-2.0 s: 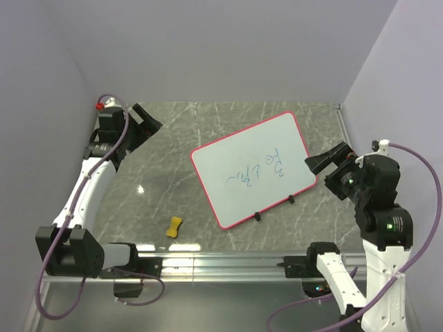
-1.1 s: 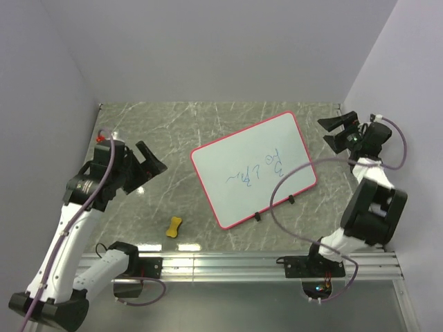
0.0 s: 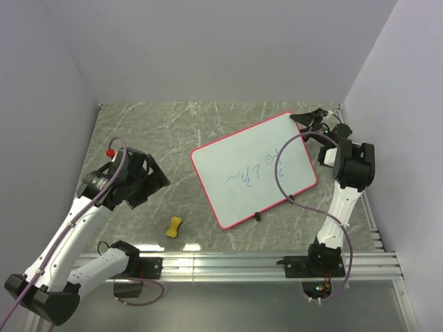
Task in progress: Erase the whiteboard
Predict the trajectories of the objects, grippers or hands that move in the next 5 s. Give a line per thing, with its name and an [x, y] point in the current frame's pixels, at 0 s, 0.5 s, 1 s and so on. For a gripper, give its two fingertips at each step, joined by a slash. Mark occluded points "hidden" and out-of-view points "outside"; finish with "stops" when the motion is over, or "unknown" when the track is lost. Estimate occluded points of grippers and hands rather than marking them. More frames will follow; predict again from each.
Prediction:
red-framed whiteboard: [255, 169] [252, 169] [247, 169] [247, 170] [248, 170] [248, 170] [248, 170] [247, 171] [244, 173] [240, 175] [237, 174]
yellow and black eraser: [174, 227] [174, 227] [174, 227] [175, 227] [175, 227] [175, 227] [175, 227] [188, 219] [231, 194] [270, 174] [221, 178]
wire stand with black feet: [266, 192] [262, 192] [253, 195] [251, 197] [252, 197] [252, 197] [252, 197] [252, 198] [250, 199] [248, 201] [244, 200]
robot's left gripper: [147, 198]/[168, 183] [149, 212]/[172, 199] [152, 232]/[176, 223] [158, 236]/[181, 231] [167, 223]/[187, 220] [168, 224]/[188, 220] [167, 229]/[183, 225] [174, 226]/[175, 225] [227, 154]/[228, 154] [272, 173]/[273, 174] [221, 180]/[223, 179]
robot's right gripper: [290, 116]/[284, 129] [292, 124]/[289, 130] [288, 132]/[288, 133] [292, 134]/[291, 135] [293, 135]/[292, 135] [293, 135]/[293, 135] [293, 135]/[293, 135] [293, 135]/[293, 135] [291, 135]/[291, 136] [284, 138]/[284, 138] [283, 141]/[283, 142]

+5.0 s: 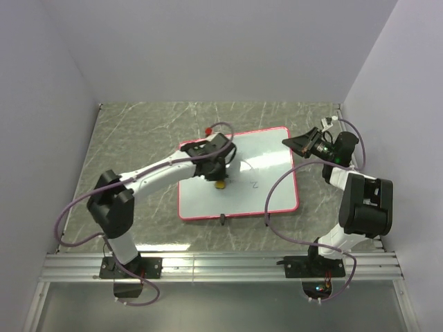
yellow and black eraser: [220, 178] [244, 174] [259, 193] [222, 184] [265, 188] [251, 192] [212, 184] [194, 172] [231, 169] [204, 168] [252, 160]
robot's left gripper: [221, 180]/[223, 180] [245, 175]/[247, 175] [259, 193]/[260, 193] [211, 182]/[212, 182] [280, 185]/[281, 185] [250, 192]/[251, 192] [210, 182]/[211, 182] [186, 171]/[187, 171] [243, 169]/[244, 169] [204, 169]/[205, 168] [250, 159]/[252, 159]

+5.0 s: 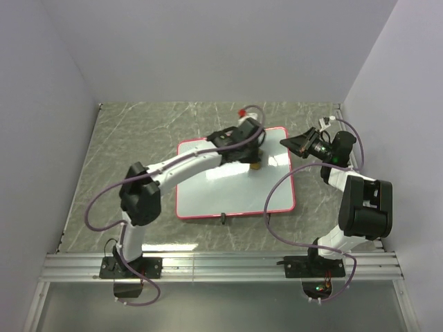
red-framed whiteboard: [235, 173] [235, 175] [234, 174] [234, 175] [231, 177] [235, 176] [230, 163] [211, 147] stops
yellow and black eraser: [256, 159] [255, 171] [188, 163] [128, 148] [98, 135] stops
robot's left gripper: [256, 159]/[258, 159] [254, 171]/[256, 171] [194, 161]/[195, 161] [120, 174]/[142, 162] [129, 186]/[150, 175] [136, 186]/[157, 176] [155, 180]/[177, 174] [181, 182]/[201, 177] [181, 188]/[198, 183] [175, 188]/[193, 184] [197, 190]/[213, 188]
robot's right gripper: [280, 141]/[280, 142] [280, 142]/[280, 143] [279, 142]/[280, 143] [280, 144]/[280, 144] [280, 152]/[281, 155] [279, 154]/[284, 161] [280, 168]/[283, 171] [279, 179]/[280, 179] [262, 184]/[269, 190] [237, 183]/[248, 190] [256, 146]/[269, 158]

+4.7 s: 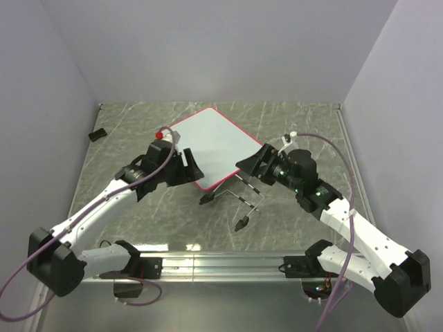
red-framed whiteboard: [211, 147] [211, 147] [211, 147] [207, 139] [216, 129] [233, 121] [255, 126] [268, 123] [248, 127] [227, 132] [218, 140]
wire stand with black feet: [237, 199] [237, 199] [237, 199] [229, 213] [227, 217] [228, 217] [221, 198] [217, 181] [216, 173] [216, 173] [211, 173]
robot's left gripper: [186, 179]/[203, 175] [195, 192]/[211, 190] [192, 188]/[209, 187] [189, 190]/[205, 189] [195, 199]/[205, 199] [208, 208]/[215, 209] [208, 189]/[214, 189] [195, 165]/[214, 160] [176, 134]/[198, 126] [145, 173]/[168, 165] [132, 191]/[156, 183]
robot's right gripper: [238, 163]/[250, 170] [256, 153]/[270, 166] [247, 153]/[258, 166] [244, 148]/[244, 150] [238, 124]/[238, 124] [257, 107]/[257, 107] [276, 109]/[277, 109] [295, 119]/[295, 119] [275, 104]/[275, 104] [248, 118]/[249, 118] [231, 128]/[232, 129]

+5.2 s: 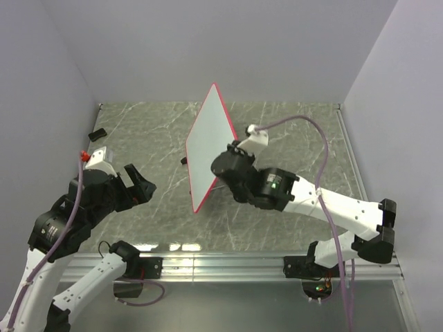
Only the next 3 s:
red-framed whiteboard: [210, 147] [224, 160] [235, 158] [229, 159] [231, 166] [232, 169] [233, 169]
wire stand with black feet: [207, 172] [212, 174] [219, 179] stops
robot's left gripper: [130, 193]/[154, 185] [132, 196]/[156, 189] [132, 197]/[157, 191] [131, 197]/[157, 192] [133, 199]/[157, 195] [130, 199]/[155, 195] [129, 195]/[154, 191]
robot's right gripper: [223, 155]/[224, 155] [247, 174]/[248, 174] [251, 180]/[252, 181] [229, 197]/[229, 197] [231, 210]/[248, 215] [216, 204]/[244, 209] [214, 176]/[245, 171]

